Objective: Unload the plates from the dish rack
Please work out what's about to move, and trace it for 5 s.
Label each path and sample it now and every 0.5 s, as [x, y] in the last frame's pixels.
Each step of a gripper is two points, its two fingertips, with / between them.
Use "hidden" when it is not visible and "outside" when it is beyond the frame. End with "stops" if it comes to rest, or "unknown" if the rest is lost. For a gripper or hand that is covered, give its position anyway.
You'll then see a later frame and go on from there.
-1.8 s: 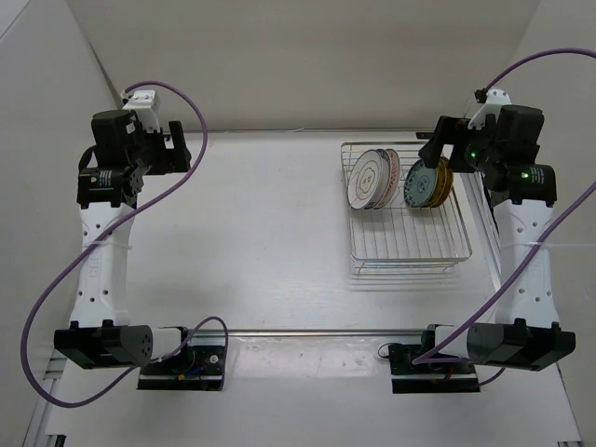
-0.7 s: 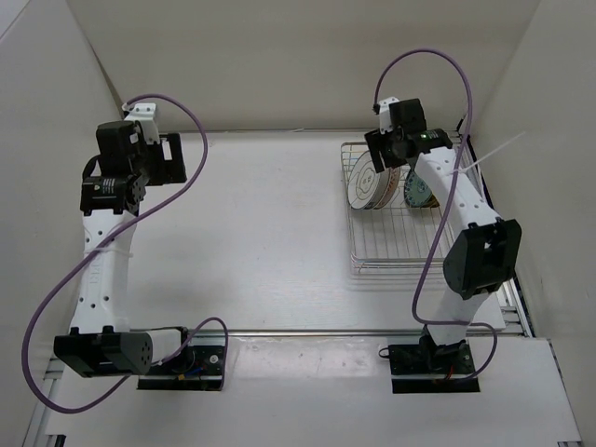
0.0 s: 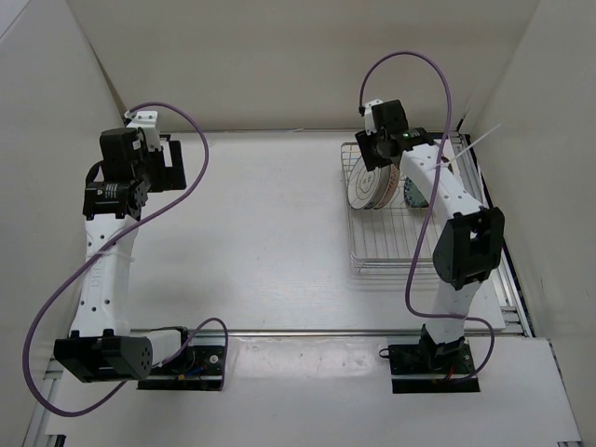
white plate with thin dark rim: [365, 180] [365, 180] [365, 179] [369, 175] [368, 166] [352, 172] [338, 195] [344, 195] [305, 171] [275, 171] [282, 194]
robot's left gripper: [146, 174]/[182, 173] [145, 176]/[181, 174] [146, 178]/[181, 176] [146, 178]/[181, 176] [153, 167]/[187, 168] [265, 146]/[284, 161] [315, 168]/[326, 183] [319, 174]/[319, 174] [291, 163]/[292, 163] [251, 177]/[251, 177] [258, 192]/[258, 192]
robot's right gripper: [371, 164]/[388, 157] [371, 167]/[383, 162] [378, 164]/[380, 163] [379, 155]/[379, 155] [398, 132]/[398, 132] [361, 163]/[361, 163] [355, 168]/[355, 168] [357, 168]/[357, 168] [359, 162]/[385, 148] [385, 162]/[417, 154] [391, 160]/[425, 152]

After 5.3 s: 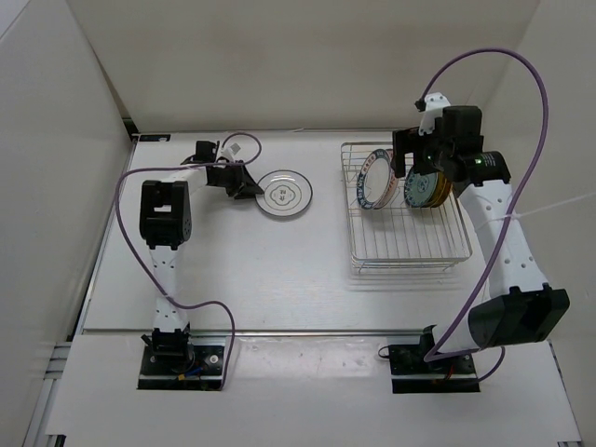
white plate with green lettered rim: [374, 179] [374, 179] [374, 179] [374, 179] [375, 178] [376, 177] [378, 171] [360, 190] [352, 195] [353, 191] [334, 189]
robot's left gripper: [260, 197]/[264, 193] [250, 194]/[267, 187] [207, 163]/[230, 162] [189, 166]/[216, 166] [189, 176]/[215, 176] [189, 177]/[215, 177] [211, 164]/[235, 167] [303, 162]/[318, 178] [316, 170]/[322, 178] [327, 180]/[327, 180] [292, 166]/[292, 166]
robot's right gripper: [393, 164]/[427, 156] [384, 164]/[408, 156] [387, 167]/[401, 161] [385, 169]/[397, 164] [385, 163]/[387, 163] [389, 157]/[389, 157] [422, 130]/[422, 130] [378, 172]/[378, 172] [371, 171]/[371, 171] [375, 169]/[376, 169] [373, 167]/[402, 155]

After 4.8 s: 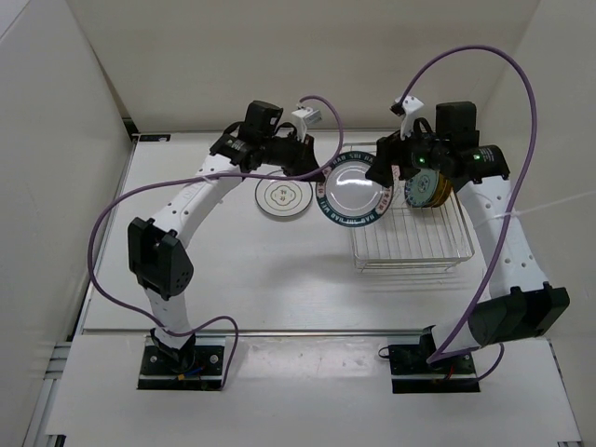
white plate with green lettered rim: [355, 189] [307, 188] [280, 190] [282, 188] stops
orange sunburst plate: [384, 179] [384, 179] [384, 179] [384, 179] [384, 179] [384, 179] [384, 179] [384, 179] [384, 179] [385, 179] [401, 164]
robot's left gripper: [323, 178]/[324, 178] [245, 162]/[246, 162] [255, 191]/[256, 191] [258, 189]/[258, 188] [258, 190]/[259, 189] [256, 195]/[268, 185] [242, 182]/[262, 175] [206, 173]/[234, 176] [185, 175]/[215, 179] [184, 176]/[215, 179] [189, 179]/[219, 181]
robot's right gripper: [366, 174]/[388, 161] [380, 162]/[412, 151] [385, 165]/[417, 154] [385, 165]/[417, 154] [385, 165]/[417, 154] [386, 165]/[419, 153] [391, 163]/[425, 152] [392, 171]/[418, 163] [397, 165]/[403, 162] [399, 160]/[399, 160] [409, 145]/[409, 145]

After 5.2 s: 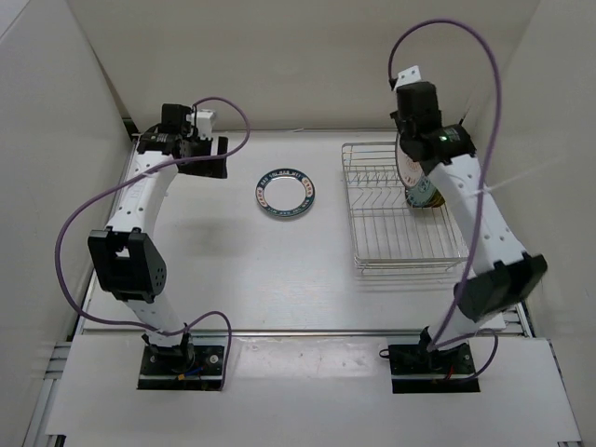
orange sunburst plate: [410, 156] [354, 199] [344, 209] [351, 205] [333, 190] [287, 171] [282, 187] stops
robot's left gripper: [198, 172]/[227, 175] [284, 163]/[301, 179] [315, 167]/[327, 185] [324, 184]/[325, 185] [322, 176]/[322, 176] [253, 175]/[254, 175] [258, 184]/[258, 184] [258, 190]/[261, 188] [249, 191]/[264, 181] [211, 171]/[236, 171] [172, 170]/[203, 173]
robot's right gripper: [424, 133]/[424, 133] [372, 173]/[372, 173] [361, 181]/[361, 181] [367, 177]/[367, 177] [363, 177]/[389, 156] [382, 174]/[414, 158] [382, 179]/[414, 164] [381, 180]/[411, 165] [382, 180]/[413, 165] [409, 183]/[437, 173] [419, 175]/[442, 168]

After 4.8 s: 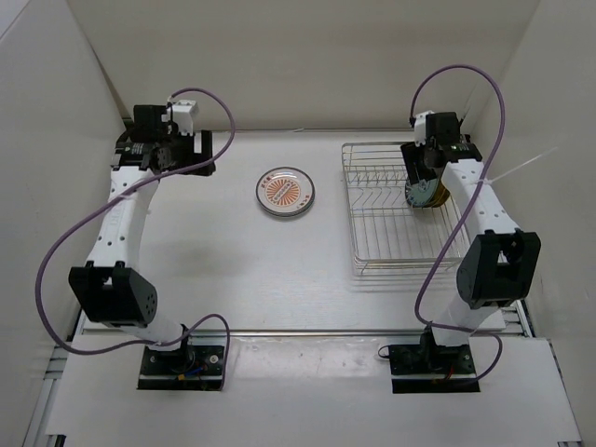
small teal patterned plate: [421, 183] [421, 183] [420, 182] [424, 181] [429, 163] [414, 152] [379, 170] [366, 178] [361, 190] [325, 230] [296, 252]
robot's left gripper: [184, 164]/[214, 167] [172, 176]/[203, 179] [174, 177]/[205, 180] [177, 180]/[208, 182] [178, 177]/[208, 179] [203, 159]/[230, 163] [318, 164]/[331, 185] [330, 169]/[340, 183] [343, 172]/[343, 172] [301, 221]/[301, 222] [273, 243]/[274, 243]
robot's right gripper: [416, 177]/[440, 170] [424, 174]/[446, 168] [426, 176]/[435, 174] [436, 173]/[437, 173] [446, 169]/[447, 169] [456, 133]/[456, 133] [396, 164]/[396, 164] [390, 165]/[390, 165] [389, 169]/[389, 169] [394, 172]/[421, 163] [395, 169]/[423, 161]

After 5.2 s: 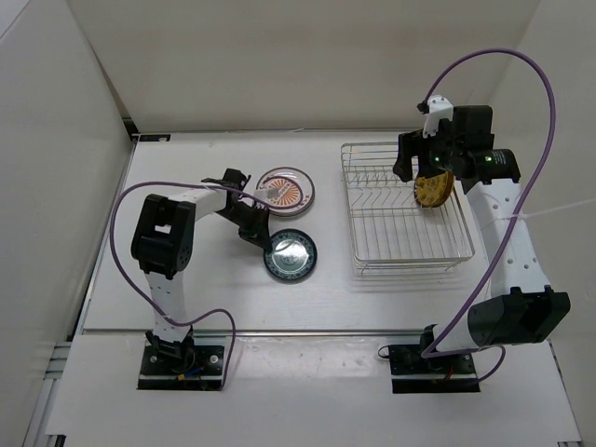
small yellow patterned plate: [430, 183] [430, 183] [430, 183] [430, 183] [430, 183] [430, 183] [431, 181] [437, 174] [446, 149] [393, 171] [368, 186]
robot's left gripper: [272, 249]/[272, 249] [266, 247]/[275, 248] [248, 223]/[268, 231] [215, 176]/[243, 188] [207, 185]/[236, 195] [202, 183]/[231, 193] [200, 183]/[229, 192] [201, 184]/[230, 192] [209, 178]/[236, 186] [289, 146]/[306, 162] [343, 176]/[355, 193]
robot's right gripper: [395, 169]/[423, 161] [394, 169]/[422, 161] [421, 170]/[444, 163] [428, 180]/[450, 173] [429, 174]/[450, 168] [430, 177]/[449, 171] [439, 172]/[441, 171] [453, 167]/[453, 167] [470, 141]/[470, 141] [420, 158]/[420, 158] [390, 172]/[390, 172]

